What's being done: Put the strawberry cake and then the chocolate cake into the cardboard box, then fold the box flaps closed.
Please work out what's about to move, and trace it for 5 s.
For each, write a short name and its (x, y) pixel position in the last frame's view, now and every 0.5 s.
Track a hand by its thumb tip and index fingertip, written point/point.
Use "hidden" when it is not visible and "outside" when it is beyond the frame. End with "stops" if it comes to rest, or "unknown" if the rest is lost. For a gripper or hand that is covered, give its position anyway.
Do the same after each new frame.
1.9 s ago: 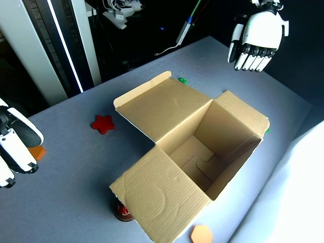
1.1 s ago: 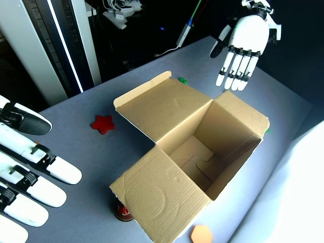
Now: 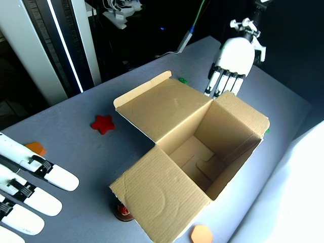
left robot hand: (18, 169)/(77, 185) (19, 169)/(78, 186) (18, 170)/(77, 187) (17, 172)/(76, 189) (18, 171)/(76, 188) (18, 171)/(76, 188) (19, 170)/(77, 187) (20, 169)/(78, 186) (20, 169)/(78, 186) (17, 172)/(74, 191) (22, 172)/(76, 191)
right robot hand: (214, 78)/(204, 100) (218, 87)/(213, 106) (221, 97)/(221, 113) (224, 105)/(223, 118) (226, 107)/(225, 118) (226, 108)/(227, 116) (226, 106)/(226, 113) (234, 99)/(237, 108) (247, 89)/(252, 100) (259, 81)/(265, 93) (252, 81)/(256, 94)

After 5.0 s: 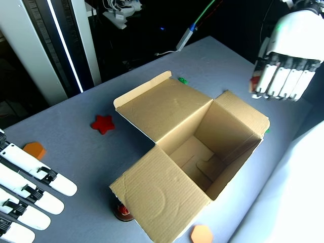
cream and red strawberry cake: (263, 83) (242, 91) (223, 109) (215, 125) (204, 139) (195, 148) (190, 149) stops
left robot hand: (22, 172)/(76, 191) (22, 172)/(76, 191) (24, 170)/(78, 189) (26, 169)/(80, 189) (27, 168)/(82, 189) (31, 171)/(86, 192) (46, 178)/(96, 204) (73, 182)/(115, 218) (98, 188)/(134, 227) (117, 187)/(146, 226) (122, 187)/(142, 217)
right robot hand: (254, 80)/(259, 94) (233, 87)/(230, 101) (215, 104)/(207, 120) (208, 116)/(200, 137) (207, 114)/(193, 147) (208, 111)/(194, 155) (214, 96)/(211, 145) (226, 70)/(237, 113) (225, 60)/(238, 97) (202, 63)/(210, 97) (196, 66)/(206, 99)

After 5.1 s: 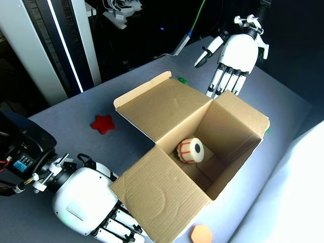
brown chocolate cake: hidden hidden (103, 204) (92, 227) hidden hidden hidden hidden hidden hidden (188, 173)
left robot hand: (123, 187)/(140, 215) (120, 195)/(131, 211) (103, 193)/(111, 209) (89, 215)/(97, 235) (139, 166)/(150, 177) (183, 134)/(194, 136) (209, 128)/(220, 128) (206, 132)/(216, 133) (194, 140)/(204, 153) (169, 153)/(180, 194) (145, 167)/(157, 235)
right robot hand: (196, 66)/(207, 100) (202, 76)/(216, 105) (201, 76)/(214, 105) (205, 80)/(224, 104) (208, 81)/(228, 103) (210, 82)/(231, 103) (212, 83)/(233, 104) (214, 84)/(236, 105) (217, 84)/(239, 105) (219, 83)/(243, 104) (221, 81)/(247, 103)

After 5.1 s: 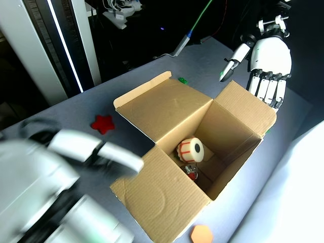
cardboard box: (190, 152) (189, 153) (185, 155) (185, 155) (188, 150) (190, 145) (191, 143) (191, 142) (191, 142) (191, 142) (190, 136)
left robot hand: (140, 170)/(152, 242) (79, 217)/(91, 242) (92, 184)/(112, 232) (101, 161)/(127, 198) (116, 145)/(148, 180) (130, 129)/(170, 161) (139, 121)/(182, 151) (132, 122)/(172, 155) (105, 129)/(137, 175) (86, 141)/(113, 195) (87, 143)/(114, 200)
right robot hand: (221, 81)/(248, 103) (220, 77)/(248, 109) (208, 80)/(228, 117) (207, 87)/(225, 125) (214, 85)/(235, 122) (221, 83)/(245, 120) (228, 79)/(253, 114) (213, 76)/(228, 106) (188, 74)/(197, 98) (170, 72)/(179, 92) (157, 58)/(168, 80)

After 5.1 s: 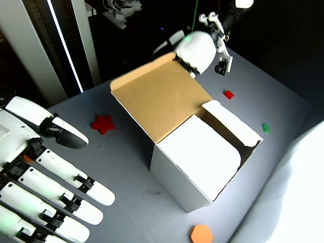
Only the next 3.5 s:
cardboard box: (189, 135) (195, 142) (200, 150) (205, 156) stops
left robot hand: (87, 144)/(114, 201) (88, 144)/(114, 201) (88, 143)/(115, 201) (89, 143)/(115, 201) (88, 143)/(115, 201) (90, 140)/(118, 194) (88, 140)/(102, 176) (84, 142)/(78, 160)
right robot hand: (154, 55)/(166, 77) (163, 68)/(173, 98) (173, 82)/(180, 118) (180, 92)/(186, 134) (187, 86)/(196, 126) (200, 70)/(211, 107) (202, 59)/(213, 85) (198, 56)/(208, 68)

